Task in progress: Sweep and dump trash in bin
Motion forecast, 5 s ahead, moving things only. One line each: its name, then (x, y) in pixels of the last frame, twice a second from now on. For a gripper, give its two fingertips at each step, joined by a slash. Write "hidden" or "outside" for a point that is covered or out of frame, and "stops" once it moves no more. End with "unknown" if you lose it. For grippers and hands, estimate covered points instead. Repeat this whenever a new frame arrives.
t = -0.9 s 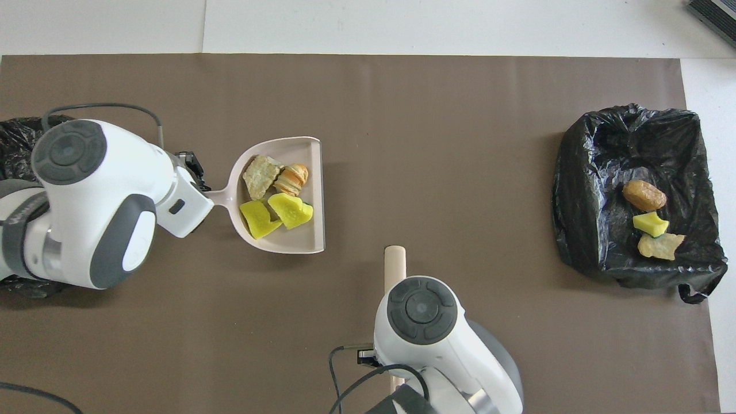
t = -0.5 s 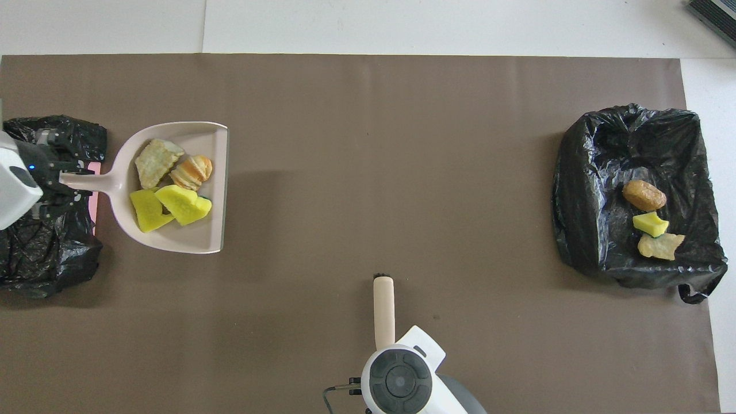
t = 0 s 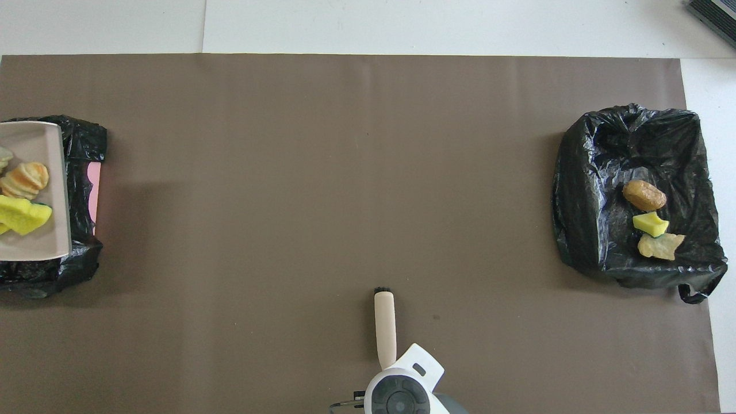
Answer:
pale pink dustpan: (3, 191) hidden hidden hidden hidden (27, 162) (154, 152) (249, 157) (336, 156) (374, 154) (379, 153)
pale beige food chunk: (0, 162) hidden hidden (20, 198) (20, 198) hidden hidden (20, 198) stops
orange striped bread piece: (24, 179) hidden hidden (0, 202) (0, 202) hidden hidden (0, 202) stops
long yellow sponge piece: (22, 214) hidden hidden (25, 230) (25, 230) (25, 230) hidden (25, 230) stops
robot's left gripper: outside outside outside outside outside outside (110, 203)/(95, 193) (272, 211)/(256, 208) (360, 207)/(344, 206) (387, 192)/(372, 192) (396, 192)/(362, 192)
robot's right gripper: (395, 393)/(383, 394) (400, 391)/(374, 393) (409, 349)/(364, 351) (454, 264)/(408, 266) (522, 201)/(473, 197) (616, 187)/(556, 182) (723, 196)/(653, 188) (733, 199)/(665, 193) (729, 200)/(661, 194) (714, 200)/(647, 195) (719, 200)/(651, 195)

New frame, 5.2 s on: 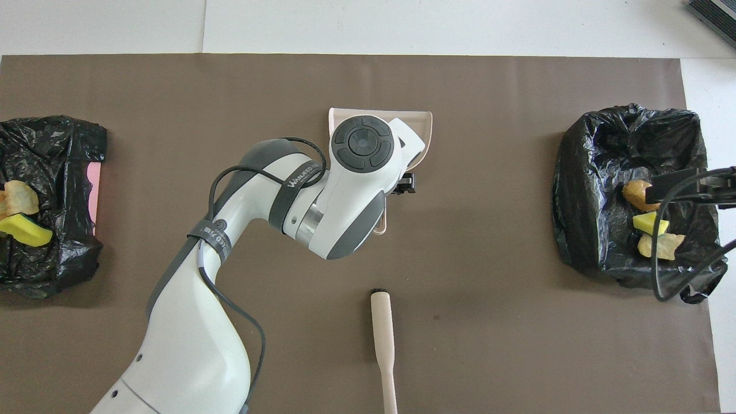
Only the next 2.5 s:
robot's left gripper: (397, 187)/(353, 187) (287, 187)/(234, 180) (151, 197)/(88, 185) (79, 205)/(9, 190) (78, 204)/(8, 189) (74, 212)/(4, 198)

